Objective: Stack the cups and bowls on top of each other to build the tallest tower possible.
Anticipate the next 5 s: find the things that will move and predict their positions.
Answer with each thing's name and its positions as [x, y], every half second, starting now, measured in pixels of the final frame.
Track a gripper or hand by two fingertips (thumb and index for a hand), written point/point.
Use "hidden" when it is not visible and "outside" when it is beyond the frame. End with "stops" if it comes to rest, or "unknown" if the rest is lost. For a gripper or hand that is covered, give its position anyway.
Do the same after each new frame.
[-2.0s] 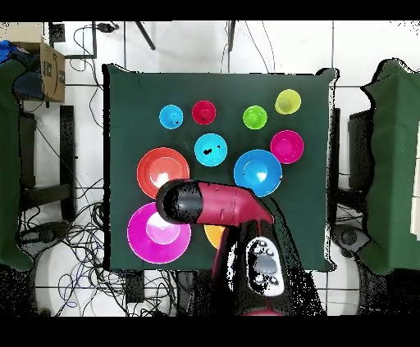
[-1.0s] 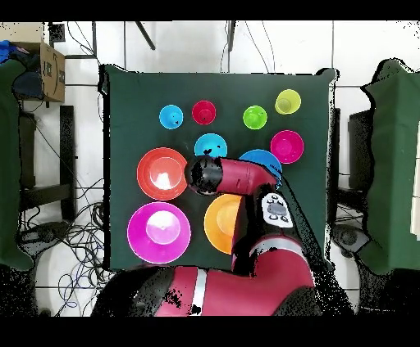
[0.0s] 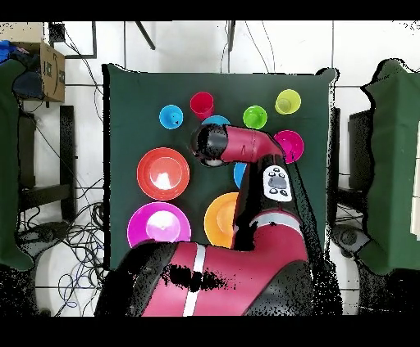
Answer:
black power adapter with cable: hidden hidden hidden hidden [60, 51] [69, 50] [85, 45] [84, 42] [82, 37] [72, 29] [77, 34]
hand on the left: outside outside outside outside [52, 29]/[48, 37] [54, 33]/[51, 40] [70, 28]/[65, 34] [74, 23]/[69, 27] outside outside outside
gripper: [209, 147]/[221, 147] [209, 152]/[221, 151] [209, 166]/[222, 165] [208, 170]/[220, 169] [204, 159]/[217, 159] [201, 145]/[214, 145] [206, 121]/[219, 121] [208, 107]/[220, 107] [209, 95]/[222, 94] [210, 91]/[223, 90] [208, 101]/[221, 101]

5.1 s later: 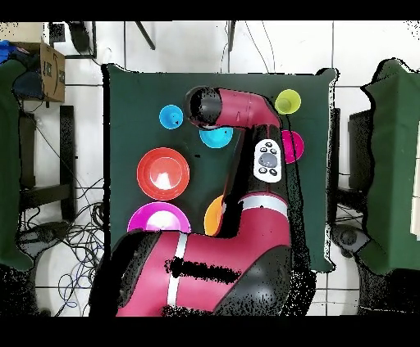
black power adapter with cable: [79, 36] [92, 49] hidden hidden hidden hidden hidden hidden hidden hidden hidden
hand on the right: outside outside outside outside [93, 29]/[100, 37] outside [163, 67]/[172, 67] [157, 75]/[166, 76] outside outside outside
gripper: [208, 103]/[220, 103] [208, 104]/[220, 103] [207, 103]/[220, 103] [207, 102]/[220, 102] [201, 93]/[213, 93] [194, 92]/[207, 92] [192, 93]/[205, 93] [192, 90]/[204, 91] [192, 91]/[204, 91] [192, 90]/[205, 90] [195, 88]/[207, 88]

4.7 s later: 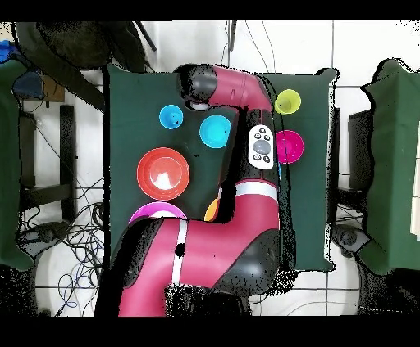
red cup: hidden hidden [207, 103] [211, 104] [211, 104] [211, 105] [209, 107] [201, 128] [195, 143] [196, 149] [197, 152]
small light blue bowl: [216, 132] [216, 132] [216, 132] [216, 132] [216, 132] [216, 132] [216, 132] [218, 142] [219, 148] [222, 154] [225, 159]
hand on the left: outside outside outside outside outside outside outside outside [105, 72]/[108, 82] [100, 47]/[104, 53] [98, 22]/[103, 26]
gripper: [193, 89]/[205, 90] [197, 84]/[210, 84] [200, 77]/[214, 77] [202, 68]/[215, 68] [205, 60]/[218, 60] [206, 71]/[219, 72] [201, 90]/[213, 90] [191, 123]/[203, 123] [185, 134]/[197, 135] [187, 144]/[189, 144] [187, 146]/[187, 146]

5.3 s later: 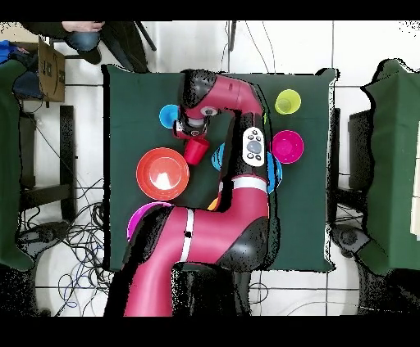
red cup: [196, 151] [194, 141] [198, 126] [202, 108] [207, 90] [213, 71] hidden hidden hidden hidden hidden
hand on the left: [100, 22]/[104, 26] [99, 22]/[103, 26] [98, 22]/[102, 26] [100, 22]/[104, 26] [104, 23]/[109, 27] [113, 26]/[116, 33] outside outside outside outside outside
gripper: [186, 143]/[187, 144] [184, 134]/[185, 134] [186, 120]/[186, 120] [190, 103]/[190, 103] [194, 86]/[194, 86] [208, 60]/[208, 60] [244, 62]/[244, 62] [265, 69]/[265, 69] [259, 83]/[259, 83] [258, 94]/[258, 94] [259, 93]/[259, 93]

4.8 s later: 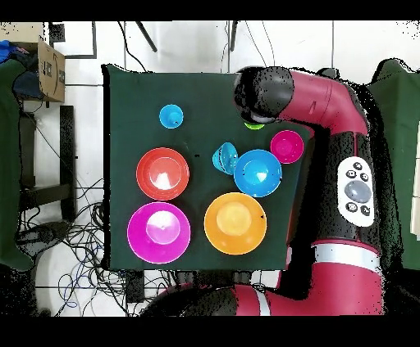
red cup: hidden hidden hidden hidden [272, 80] [269, 82] [265, 88] [262, 92] [257, 97] [254, 102] [253, 105]
gripper: [258, 94]/[258, 94] [259, 92]/[259, 92] [256, 91]/[256, 91] [254, 88]/[254, 88] [254, 82]/[254, 82] [254, 79]/[254, 79] [250, 85]/[250, 85] [247, 91]/[247, 91] [243, 93]/[243, 93] [240, 100]/[240, 100] [238, 104]/[238, 104]

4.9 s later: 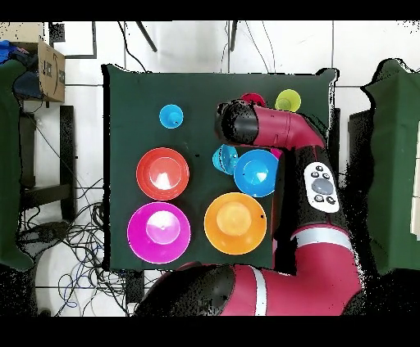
red cup: [253, 105] [254, 105] [257, 105] [259, 106] [261, 108] [266, 111] [266, 113] [263, 115] stops
gripper: [238, 104]/[238, 104] [240, 104]/[240, 104] [243, 104]/[243, 104] [244, 105]/[244, 105] [247, 106]/[247, 106] [252, 110]/[252, 110] [254, 111]/[254, 111] [251, 115]/[251, 115] stops

